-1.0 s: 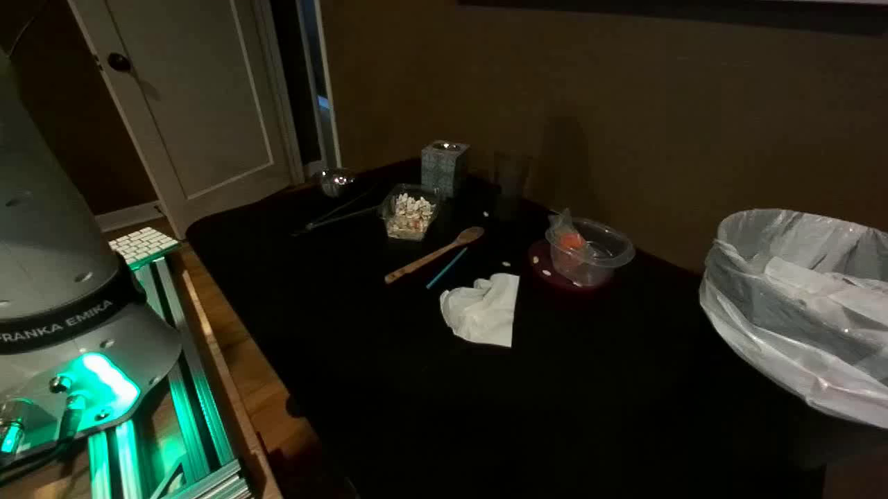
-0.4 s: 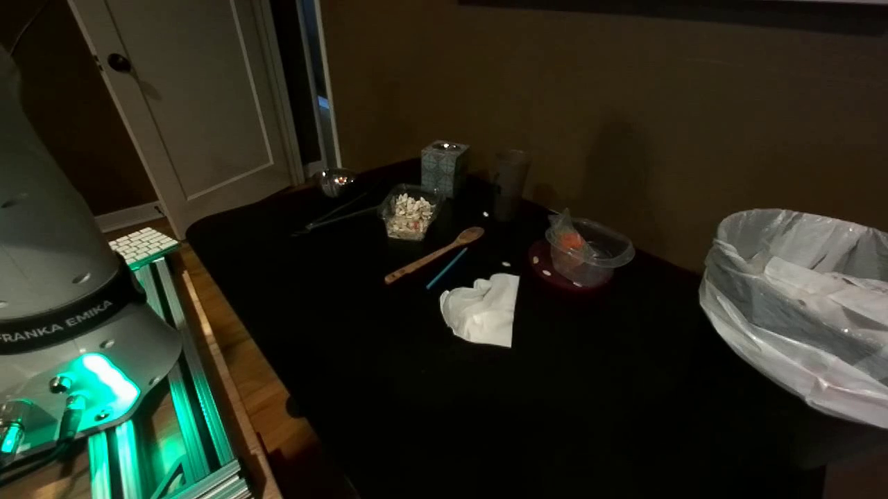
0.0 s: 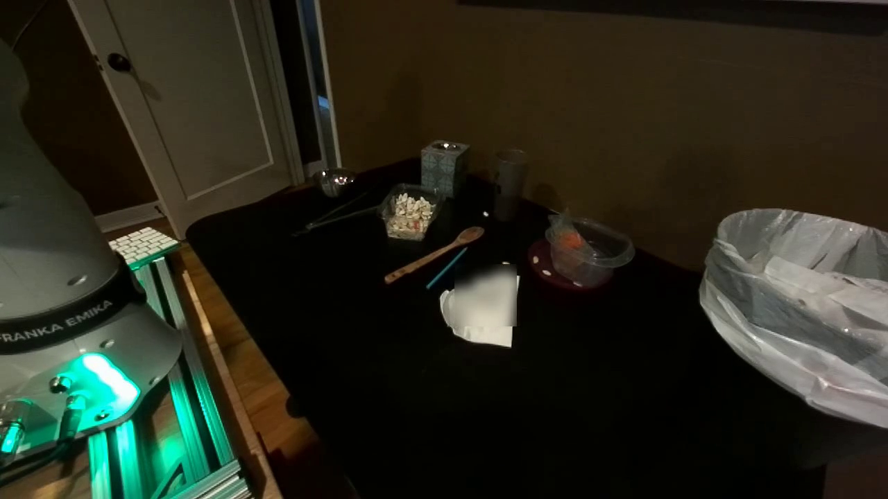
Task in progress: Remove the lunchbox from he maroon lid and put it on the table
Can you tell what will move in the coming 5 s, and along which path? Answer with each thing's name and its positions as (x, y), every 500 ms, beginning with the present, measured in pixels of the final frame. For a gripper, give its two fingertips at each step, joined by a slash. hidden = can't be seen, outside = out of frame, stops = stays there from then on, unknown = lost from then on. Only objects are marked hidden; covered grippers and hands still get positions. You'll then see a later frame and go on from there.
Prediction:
gripper: outside outside outside (526, 42)/(558, 26) (540, 46)/(573, 32) (544, 46)/(576, 32) (596, 114)/(613, 97) (598, 142)/(610, 125) (590, 170)/(607, 152) (564, 226)/(585, 208) (560, 251)/(582, 233)

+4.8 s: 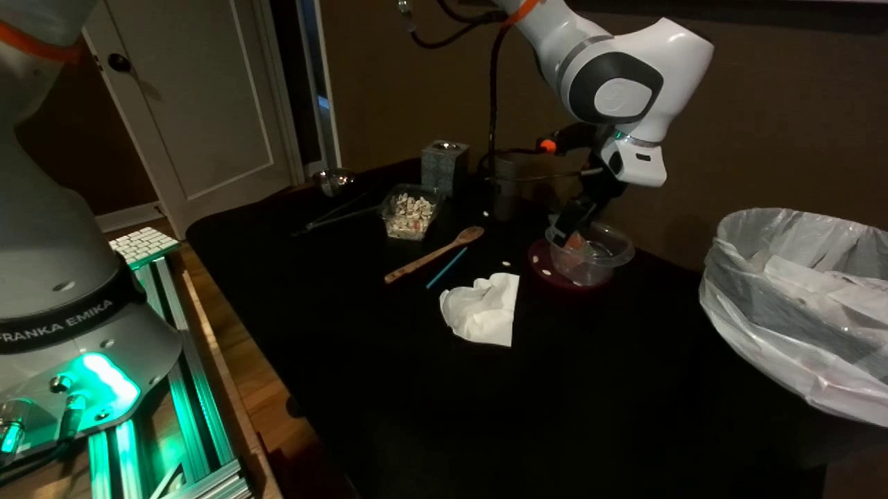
clear plastic lunchbox: (588, 252) (588, 252) (588, 252) (588, 252) (589, 251) (591, 249) (594, 247) (583, 241) (570, 243) (559, 266) (568, 287)
gripper: (559, 245)/(581, 228) (562, 249)/(583, 231) (563, 251)/(583, 232) (565, 258)/(585, 239) (569, 260)/(579, 250) (576, 258)/(577, 256) (582, 252)/(584, 250) (587, 241)/(588, 239) (563, 251)/(564, 249) (535, 278)/(537, 276) (533, 292)/(536, 291)

